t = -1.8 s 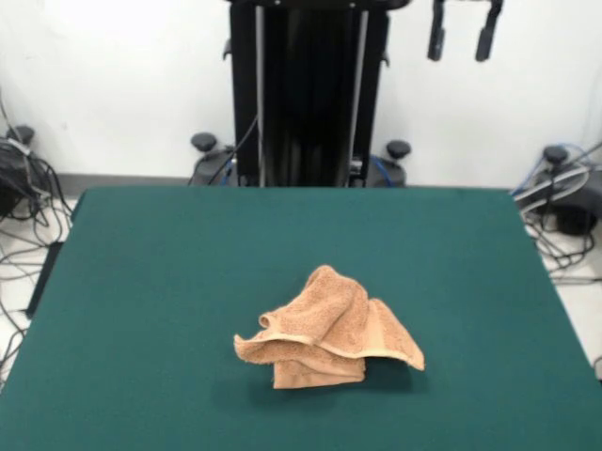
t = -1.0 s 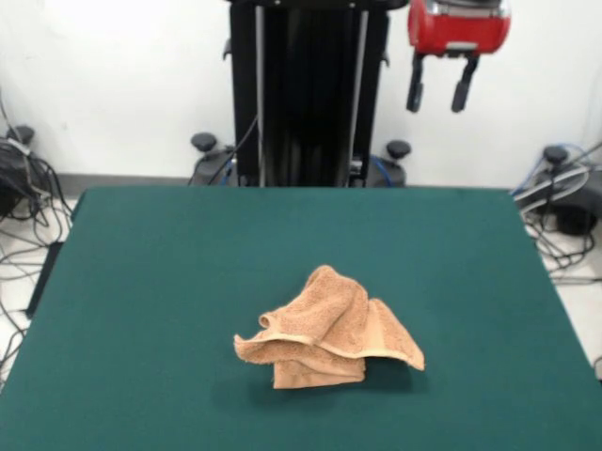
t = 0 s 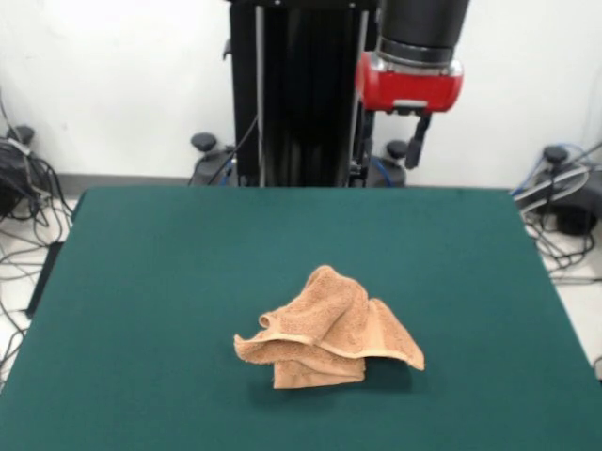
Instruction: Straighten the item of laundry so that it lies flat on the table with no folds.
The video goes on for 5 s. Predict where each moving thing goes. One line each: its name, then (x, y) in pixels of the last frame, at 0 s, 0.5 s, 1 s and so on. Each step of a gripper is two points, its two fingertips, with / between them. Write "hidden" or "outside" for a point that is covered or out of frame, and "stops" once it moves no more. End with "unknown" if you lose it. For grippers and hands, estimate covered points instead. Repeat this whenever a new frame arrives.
gripper: (408, 166)/(373, 166) (397, 177)/(362, 177) (392, 194)/(357, 194) (392, 210)/(356, 212) (404, 220)/(369, 224) (409, 223)/(374, 229) (383, 225)/(348, 233) (352, 223)/(316, 234) (345, 224)/(310, 236) (349, 239)/(315, 251) (321, 251)/(288, 263)

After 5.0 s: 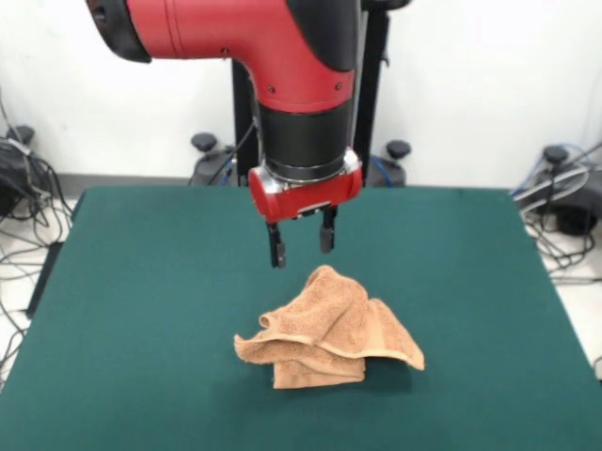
gripper: (321, 251)/(288, 263) (277, 251)/(241, 262) (245, 253)/(208, 264) (253, 255)/(217, 268) (262, 262)/(226, 275) (256, 274)/(219, 287) (266, 279)/(229, 293) (262, 288)/(228, 302) (263, 299)/(229, 313) (267, 310)/(232, 325) (270, 318)/(236, 333)

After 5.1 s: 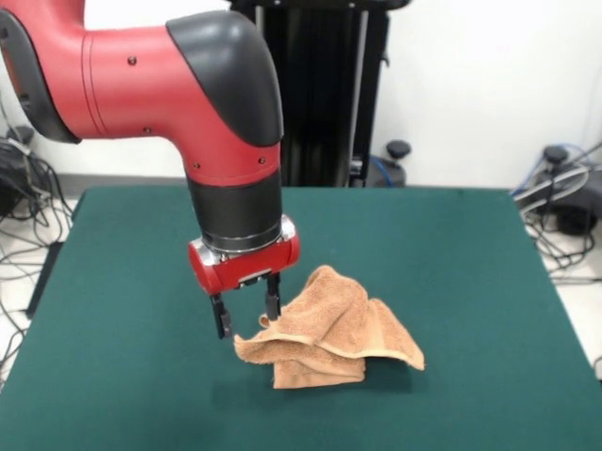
gripper: (272, 319)/(239, 334) (280, 329)/(248, 344) (277, 337)/(245, 352) (273, 345)/(240, 360) (271, 350)/(238, 365) (271, 350)/(238, 364) (269, 349)/(236, 364) (269, 341)/(237, 356) (271, 333)/(240, 348) (262, 330)/(231, 344) (264, 329)/(233, 343)

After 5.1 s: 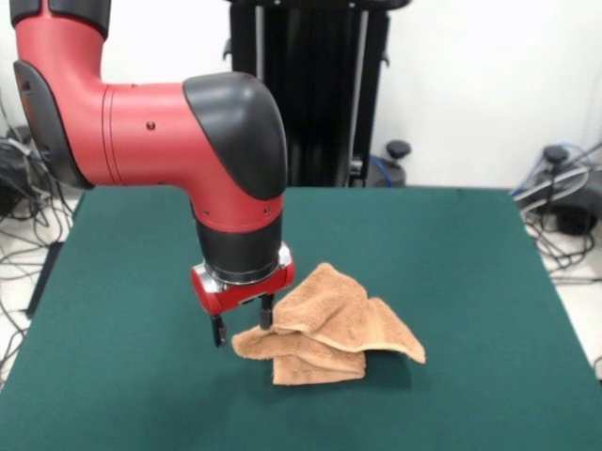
gripper: (264, 329)/(233, 343) (269, 326)/(239, 341) (265, 325)/(234, 340) (268, 327)/(237, 342) (267, 323)/(236, 338) (249, 305)/(218, 320) (251, 295)/(224, 314) (257, 285)/(236, 307) (254, 272)/(234, 294) (246, 263)/(225, 284) (259, 273)/(238, 295)

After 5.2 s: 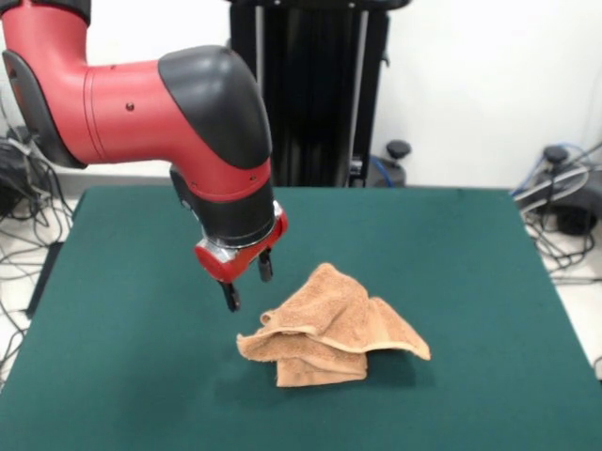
gripper: (265, 281)/(244, 303) (267, 290)/(245, 312) (269, 290)/(248, 312) (282, 296)/(262, 318) (288, 308)/(267, 330) (288, 314)/(267, 336) (286, 313)/(264, 335) (283, 307)/(261, 329) (286, 308)/(265, 329) stops

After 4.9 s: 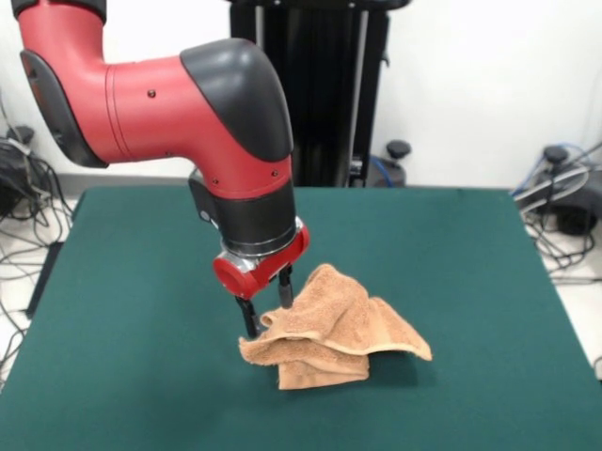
gripper: (287, 308)/(266, 329) (286, 308)/(267, 330) (299, 310)/(283, 332) (299, 310)/(283, 332) (299, 310)/(283, 332) (299, 310)/(284, 332) (300, 303)/(284, 325) (295, 291)/(279, 313) (301, 292)/(285, 314) (334, 303)/(321, 326) (357, 300)/(345, 324)

